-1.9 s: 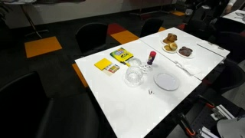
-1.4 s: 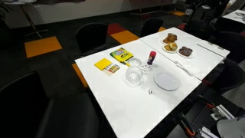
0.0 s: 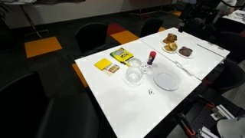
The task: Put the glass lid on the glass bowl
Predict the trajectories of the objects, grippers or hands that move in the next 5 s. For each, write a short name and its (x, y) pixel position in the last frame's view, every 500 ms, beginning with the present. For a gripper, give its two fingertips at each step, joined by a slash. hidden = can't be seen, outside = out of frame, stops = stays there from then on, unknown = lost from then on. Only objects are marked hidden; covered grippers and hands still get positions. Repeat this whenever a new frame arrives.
gripper: (195, 33)/(180, 31) (177, 41)/(165, 40) (173, 43)/(161, 42) (167, 43)/(155, 41) (154, 50)/(144, 46) (146, 52)/(137, 47) (143, 54)/(133, 50) (142, 56)/(133, 52) (142, 58)/(133, 54) (138, 60)/(129, 56) (137, 61)/(127, 57)

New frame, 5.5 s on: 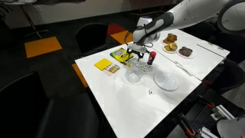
glass lid: (134, 62) (133, 62) (133, 62) (132, 61) (130, 57) (126, 57) (126, 64) (133, 68) (134, 70) (135, 71) (135, 72)
gripper: (138, 60)/(129, 57) (136, 60)/(132, 59) (134, 58)/(133, 58) (134, 57)/(132, 57) (131, 53)/(130, 53) (127, 53)/(125, 52) (128, 60)/(126, 60) (135, 64)/(132, 64) (135, 65)/(133, 65) (137, 67)/(135, 67) (137, 69)/(135, 68)

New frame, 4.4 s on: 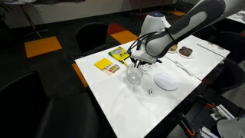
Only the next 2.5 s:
glass lid: (135, 71) (135, 72) (137, 73) (138, 73) (140, 72) (141, 72)
glass bowl: (134, 76) (134, 77) (136, 77) (138, 77) (139, 76) (140, 76)
gripper: (137, 67)/(135, 66) (137, 69)/(135, 68) (139, 69)/(137, 69) (142, 69)/(140, 68) (144, 69)/(140, 68) (145, 65)/(135, 63)

